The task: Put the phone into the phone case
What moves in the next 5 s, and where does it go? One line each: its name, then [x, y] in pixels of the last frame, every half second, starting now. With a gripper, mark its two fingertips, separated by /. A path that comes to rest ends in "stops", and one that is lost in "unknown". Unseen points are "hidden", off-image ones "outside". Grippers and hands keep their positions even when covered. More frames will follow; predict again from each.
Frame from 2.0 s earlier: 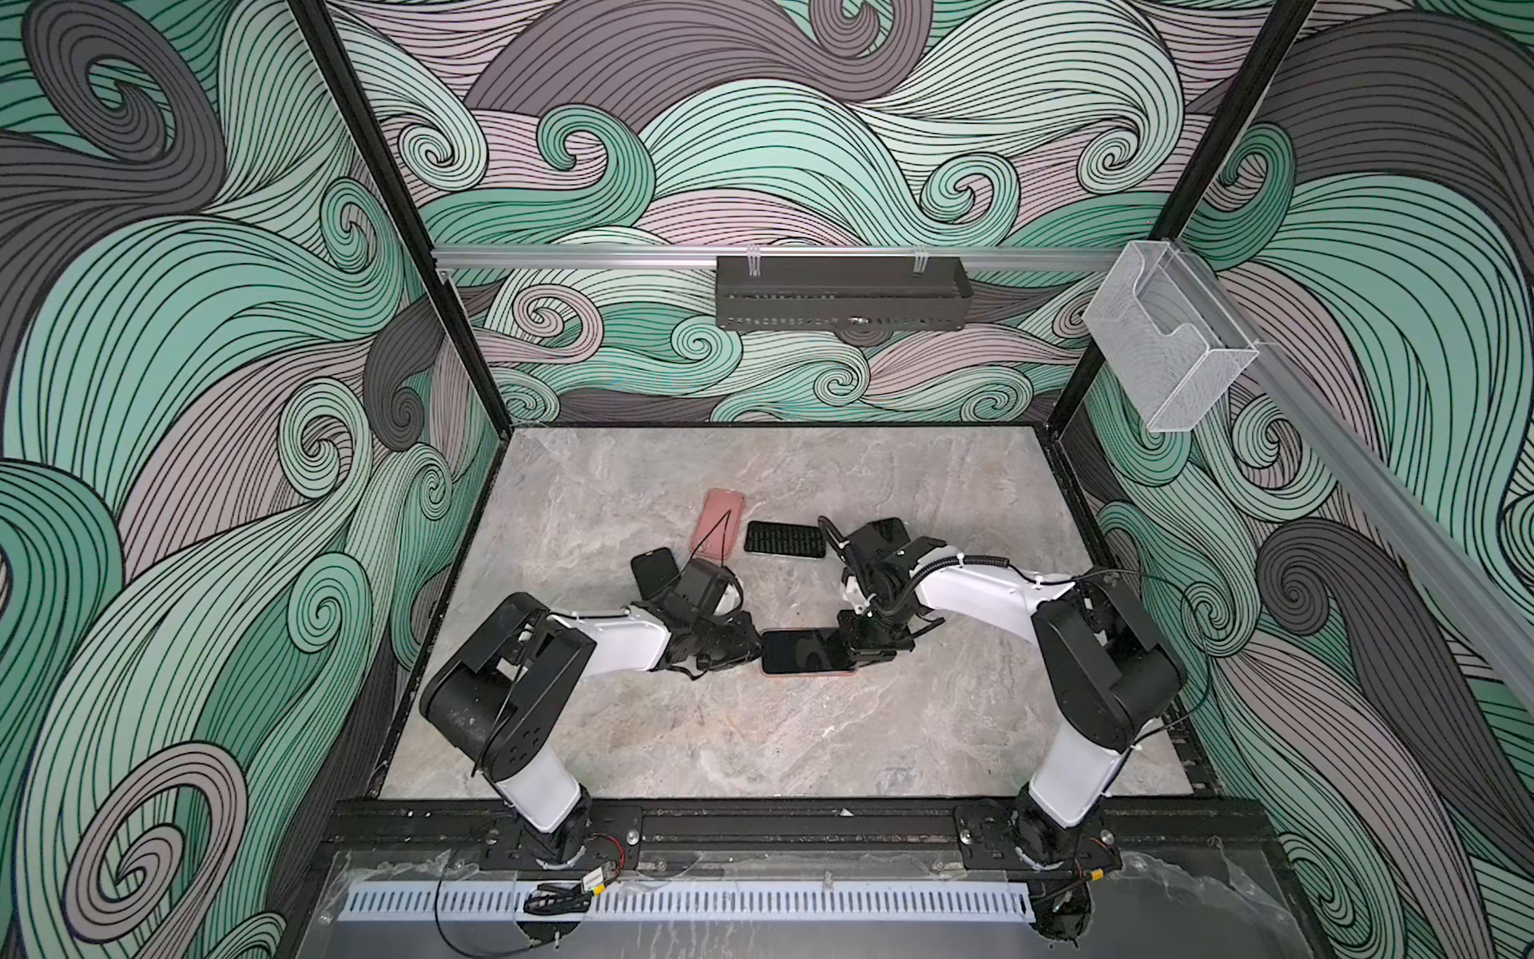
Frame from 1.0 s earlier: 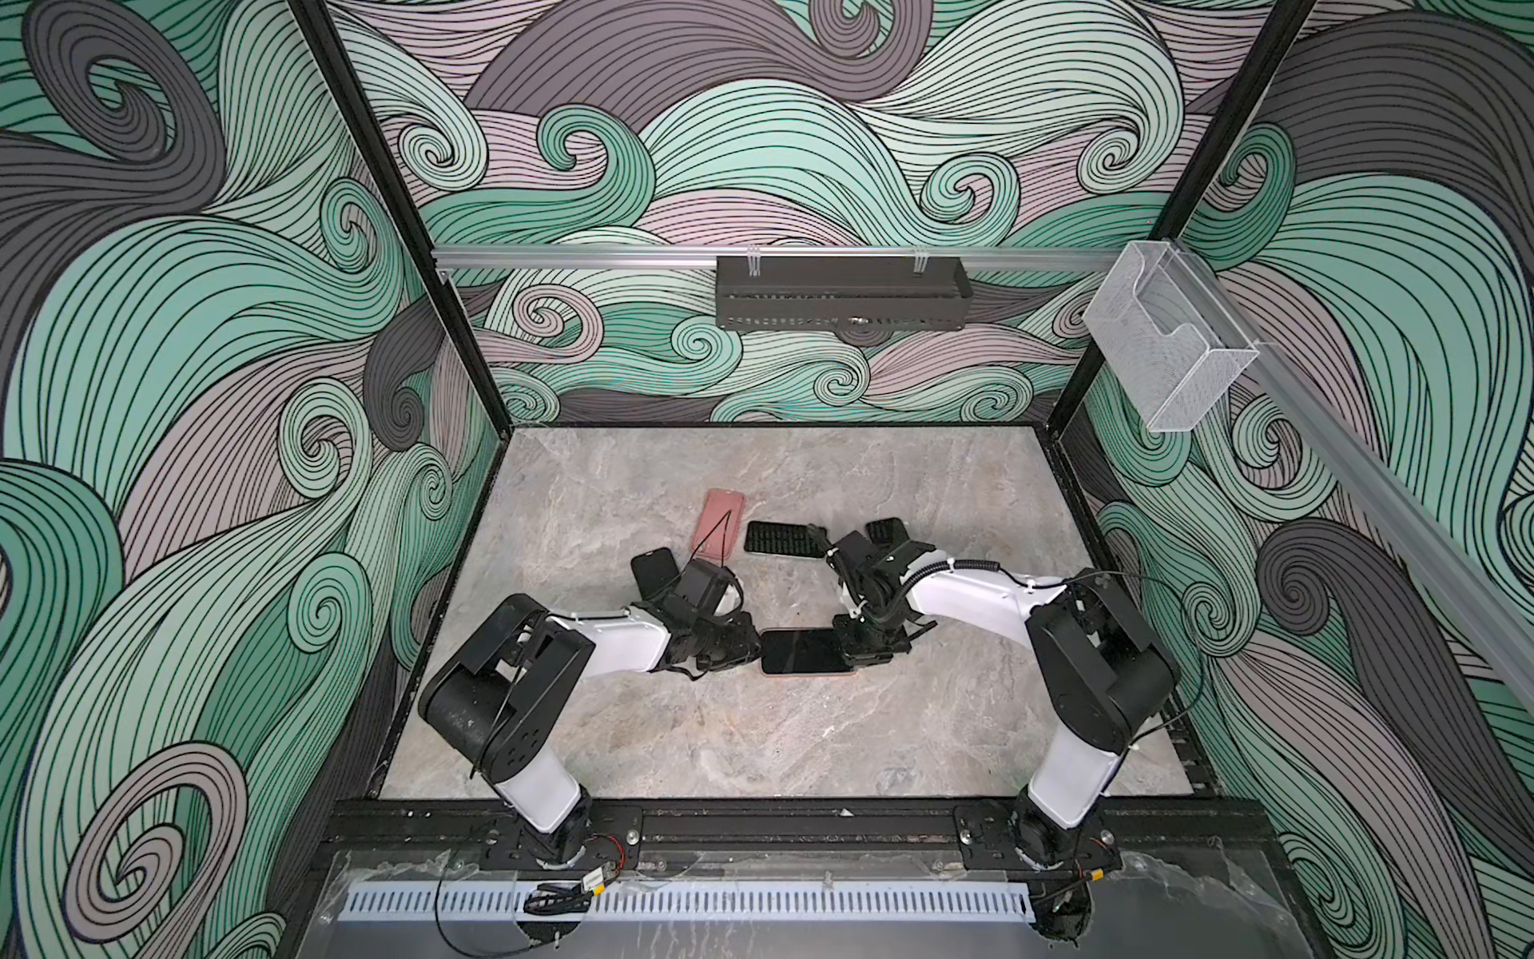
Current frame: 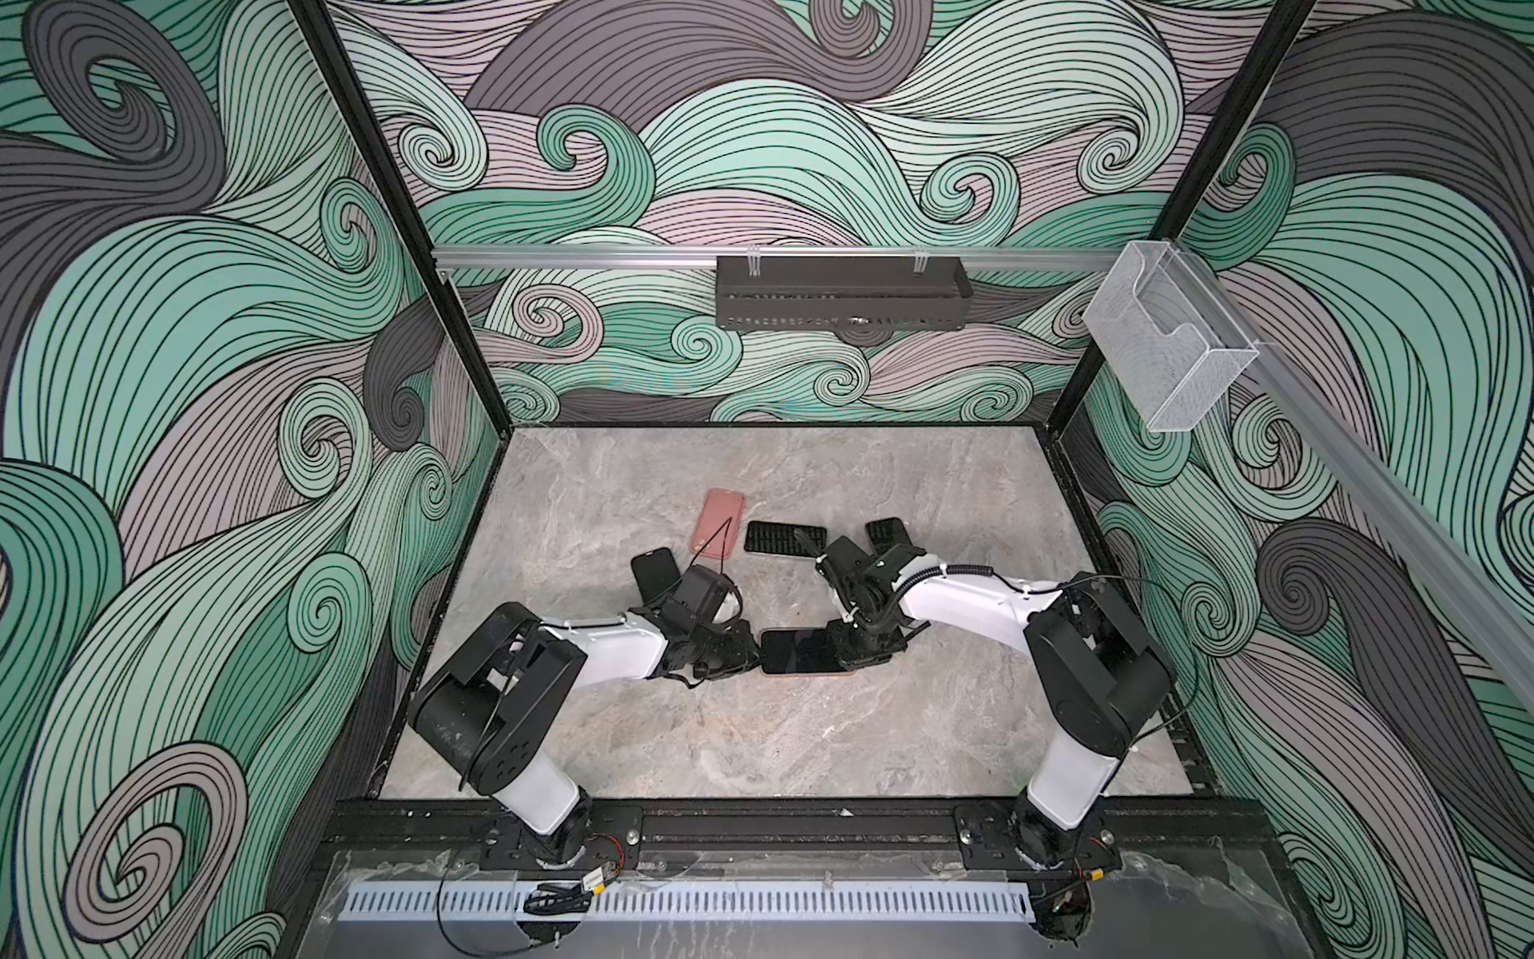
robot's right gripper: [846, 667]/[856, 665] [846, 646]/[856, 644] stops

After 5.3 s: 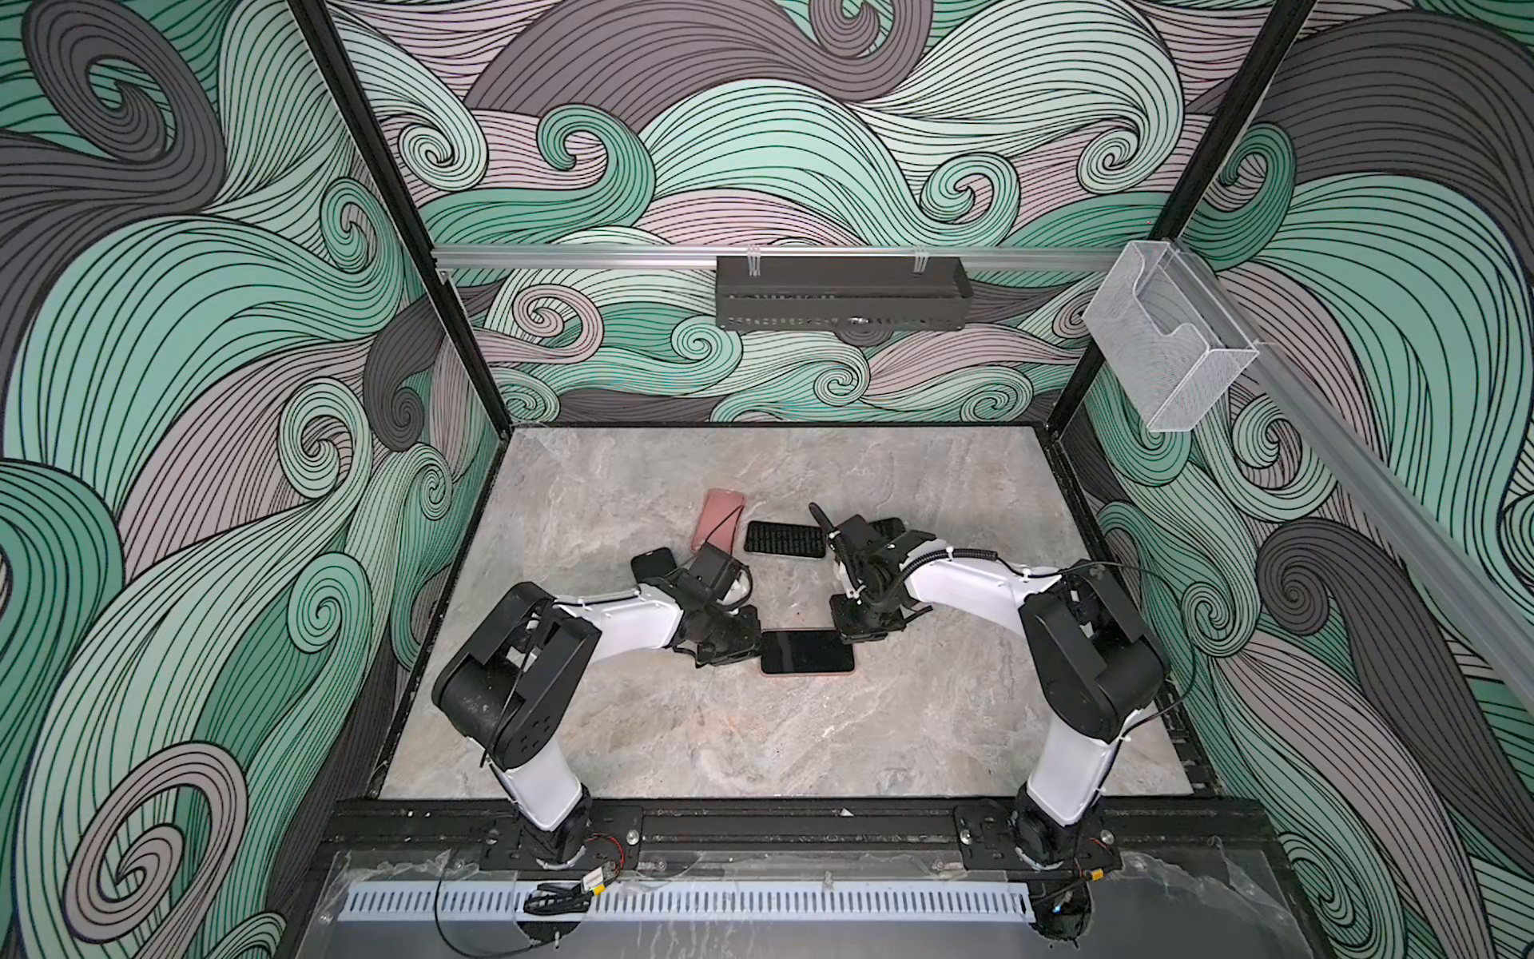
phone in pink case: [808, 650] [808, 650] [808, 650] [808, 650] [808, 650] [808, 650] [811, 650] [829, 626] [865, 566] [899, 510] [916, 482]
robot's left gripper: [758, 653]/[765, 651] [746, 648]/[754, 646] [726, 643]/[740, 638] [685, 636]/[723, 626] [653, 650]/[701, 637] stops
robot's right gripper: [846, 644]/[852, 644] [836, 640]/[846, 637] [818, 626]/[849, 607] [821, 664]/[841, 617] [814, 670]/[822, 621] [815, 677]/[820, 629] [813, 670]/[831, 633] [810, 660]/[842, 635] [834, 591]/[873, 580] [884, 512]/[924, 510] [899, 485]/[937, 486]

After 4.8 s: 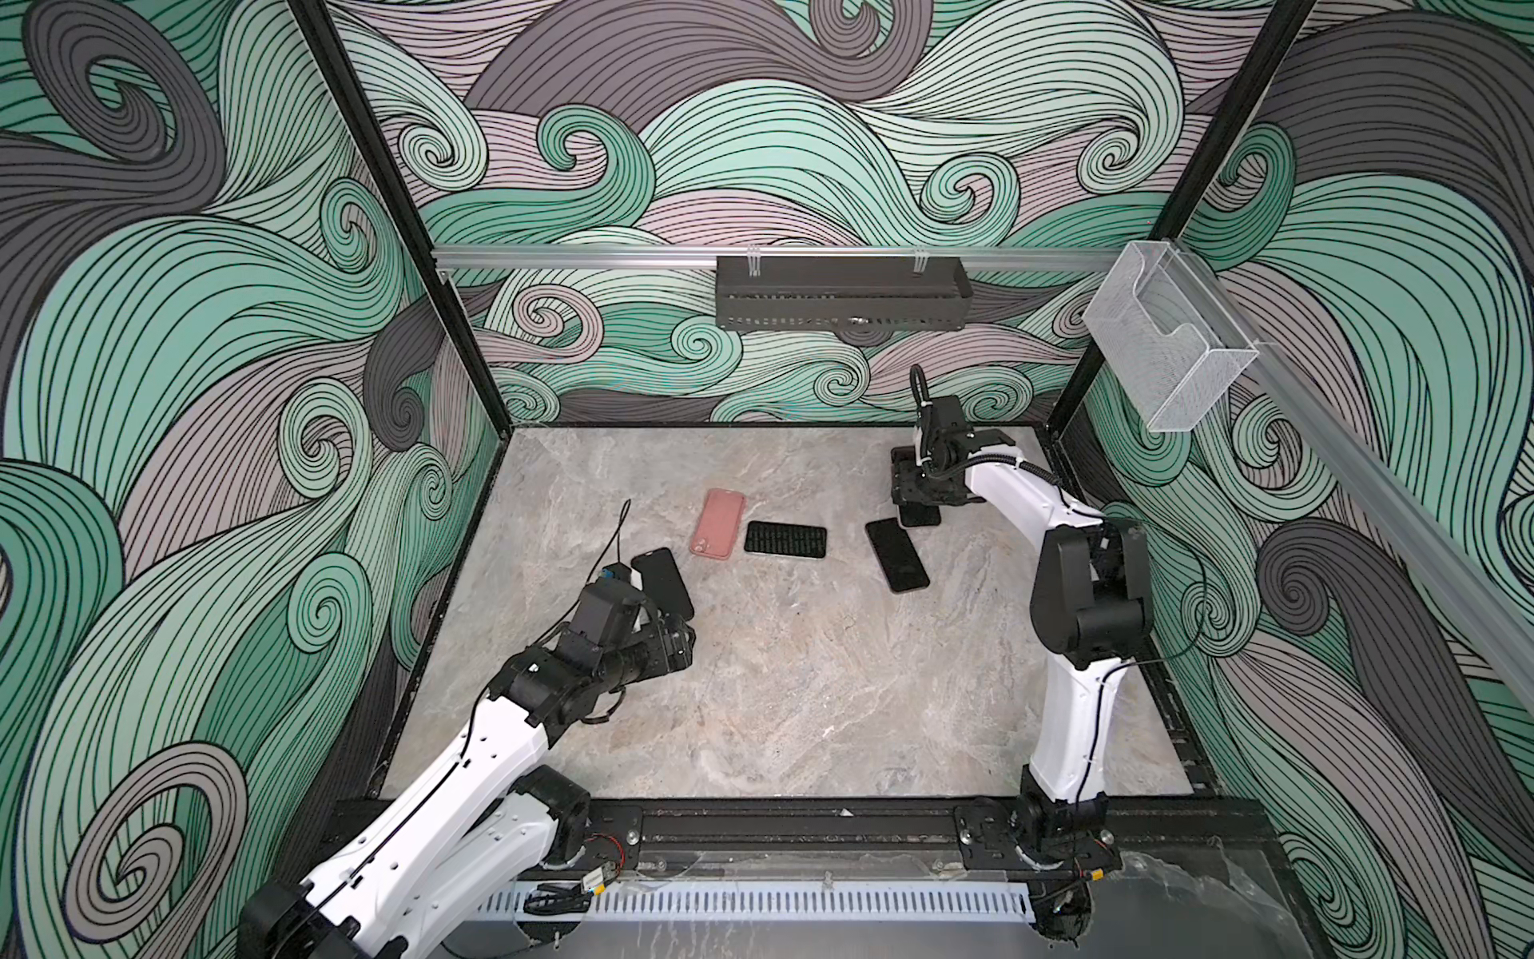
robot's left gripper: [641, 648]/[692, 634] [642, 649]/[693, 635] [643, 649]/[694, 636] [645, 648]/[696, 635] [645, 646]/[695, 633] [644, 645]/[695, 632] [638, 644]/[688, 628] [618, 641]/[659, 623] [618, 606]/[645, 594] [633, 609]/[650, 602] [638, 606]/[644, 604]
robot's right gripper: [897, 493]/[936, 494] [900, 475]/[937, 477] [902, 476]/[937, 479] [900, 476]/[935, 480] [897, 477]/[935, 482] [893, 481]/[934, 486] [901, 460]/[941, 463] [858, 533]/[896, 526] [858, 592]/[899, 580] stops

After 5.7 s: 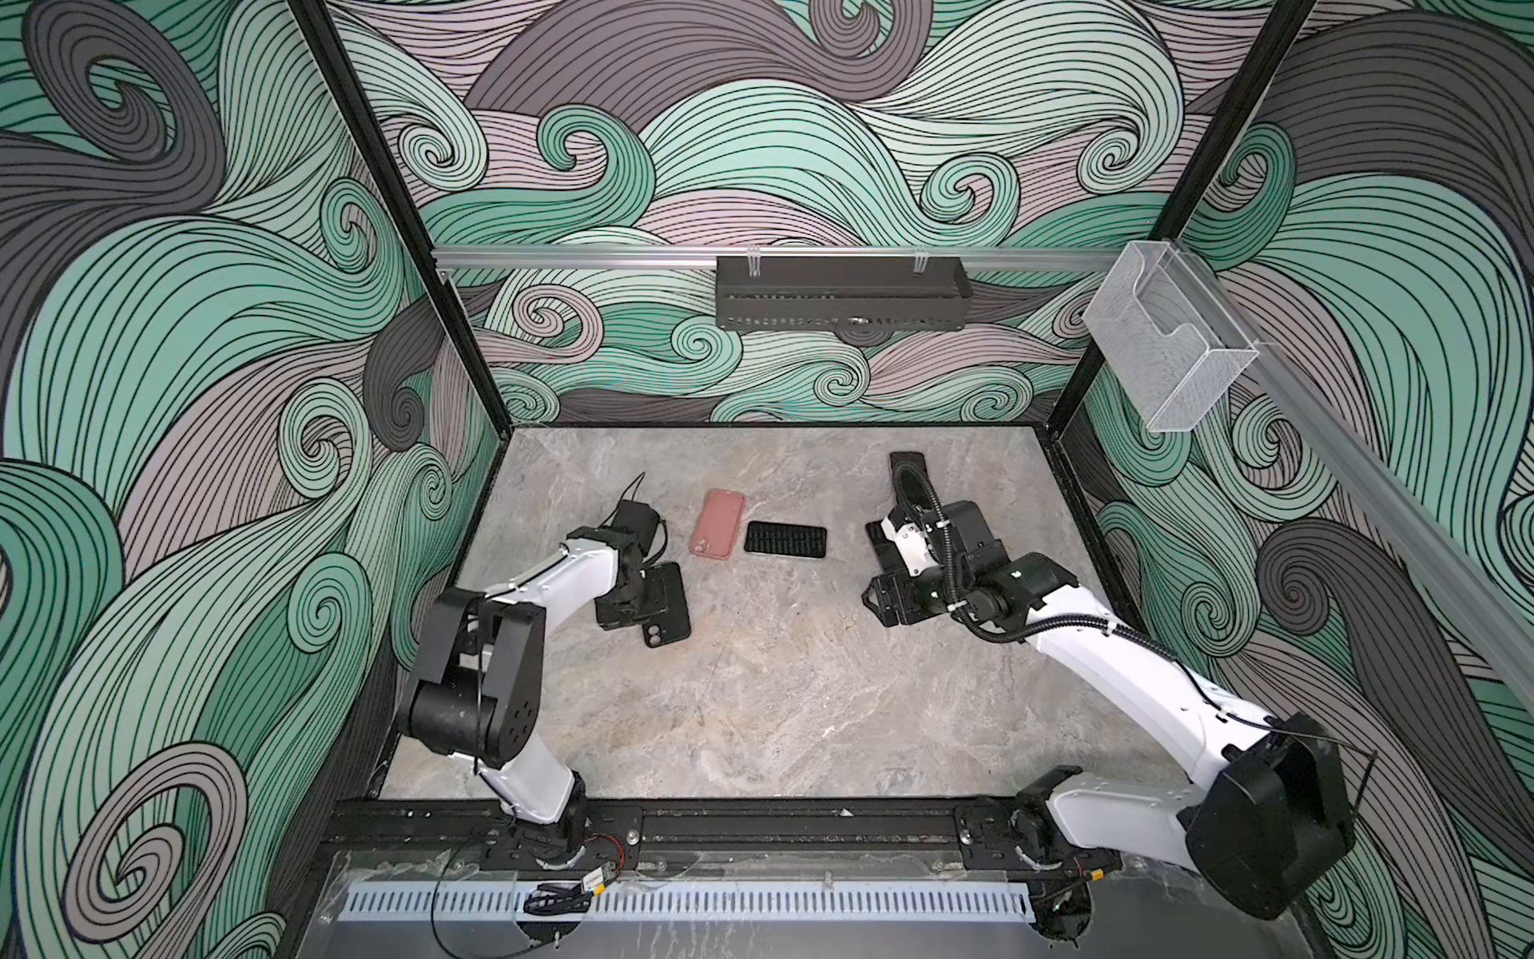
black phone case: [664, 604] [712, 613] [757, 643] [785, 676] [789, 674] [789, 674] [789, 674] [790, 672] stops
robot's left gripper: [642, 618]/[643, 618] [694, 609]/[695, 609] [733, 639]/[734, 640] [763, 661]/[764, 663] [742, 647]/[772, 664] [723, 701]/[755, 699] [742, 712]/[770, 706] [754, 711]/[774, 705] [752, 697]/[767, 692] [756, 673]/[768, 670] [743, 669]/[759, 666]
robot's right gripper: [865, 599]/[907, 586] [878, 603]/[923, 589] [890, 606]/[937, 595] [895, 608]/[944, 597] [879, 624]/[921, 615] [849, 627]/[880, 621] [824, 639]/[854, 633] [811, 641]/[839, 635] [806, 652]/[833, 645] [824, 678]/[853, 673] [821, 681]/[851, 676]

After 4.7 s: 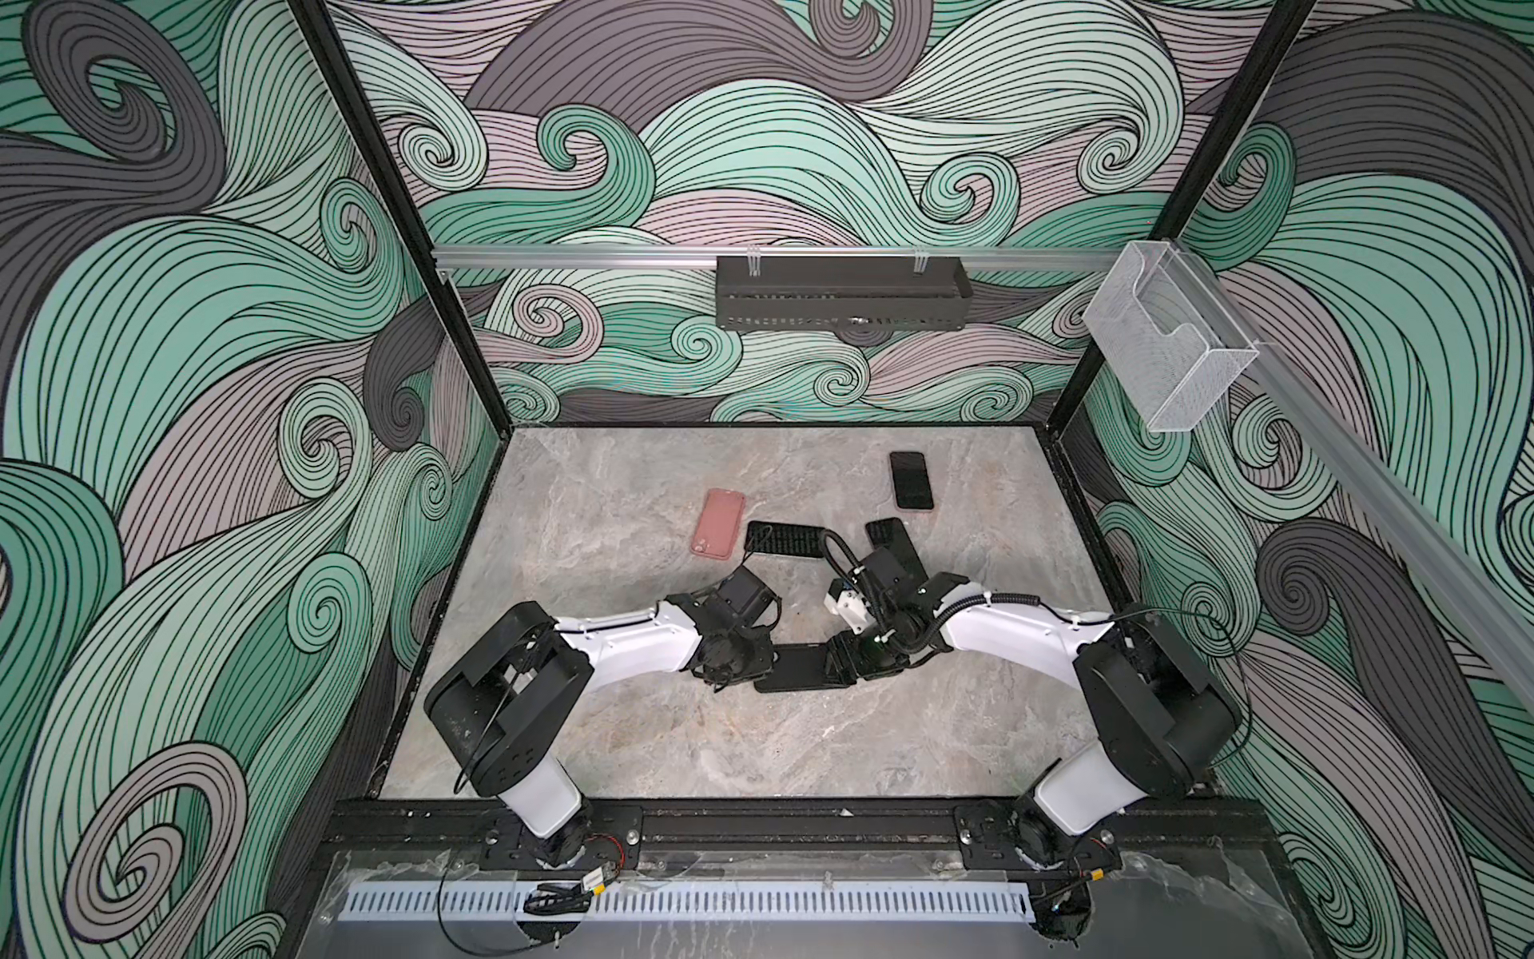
robot's left gripper: [753, 671]/[766, 668] [740, 669]/[756, 666] [729, 648]/[756, 642] [666, 653]/[717, 639] [638, 667]/[693, 651] [635, 675]/[690, 659] stops
robot's right gripper: [823, 680]/[852, 674] [821, 681]/[850, 676] [819, 683]/[849, 676] [811, 627]/[850, 589] [798, 577]/[821, 532] [787, 551]/[807, 509] [782, 556]/[800, 517] [788, 560]/[807, 521] [788, 569]/[805, 532] stops

